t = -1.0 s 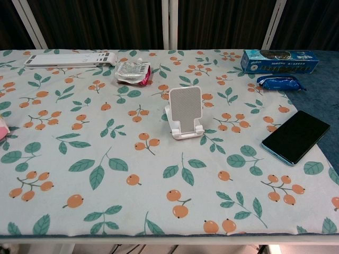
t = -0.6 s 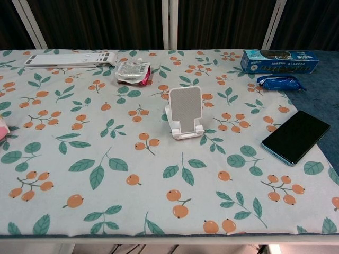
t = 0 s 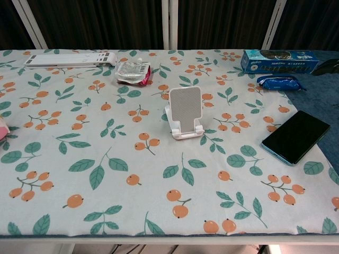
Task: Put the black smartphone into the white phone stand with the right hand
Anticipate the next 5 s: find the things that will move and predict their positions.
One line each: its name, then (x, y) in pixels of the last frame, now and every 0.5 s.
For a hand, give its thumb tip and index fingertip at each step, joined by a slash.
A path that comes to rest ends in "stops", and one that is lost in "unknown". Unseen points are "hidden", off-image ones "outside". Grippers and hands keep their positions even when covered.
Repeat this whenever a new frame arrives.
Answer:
black smartphone: (296, 138) (296, 138) (296, 138) (296, 138) (297, 138) (300, 136) (298, 126) (293, 81) (247, 48) (215, 51) (195, 61)
silver five-fingered robot hand: (338, 115)/(311, 74) (318, 139)/(267, 95) (319, 147)/(269, 105) (317, 147)/(272, 110) (318, 147)/(281, 121) (319, 145)/(288, 121) (317, 137)/(289, 110) (312, 92)/(284, 64) (271, 44)/(233, 28) (237, 37)/(195, 45) (215, 57)/(172, 66)

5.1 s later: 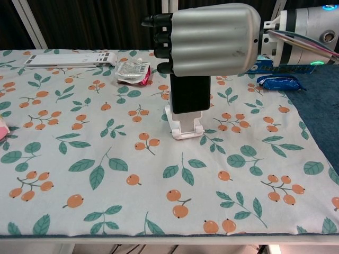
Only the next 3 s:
black smartphone: (191, 62) (188, 86) (192, 88) (192, 91) (190, 91) stops
silver five-fingered robot hand: (211, 61)/(168, 70) (207, 86)/(165, 94) (211, 89)/(170, 97) (212, 92)/(171, 100) (210, 92)/(169, 99) (209, 91)/(164, 97) (212, 89)/(148, 92)

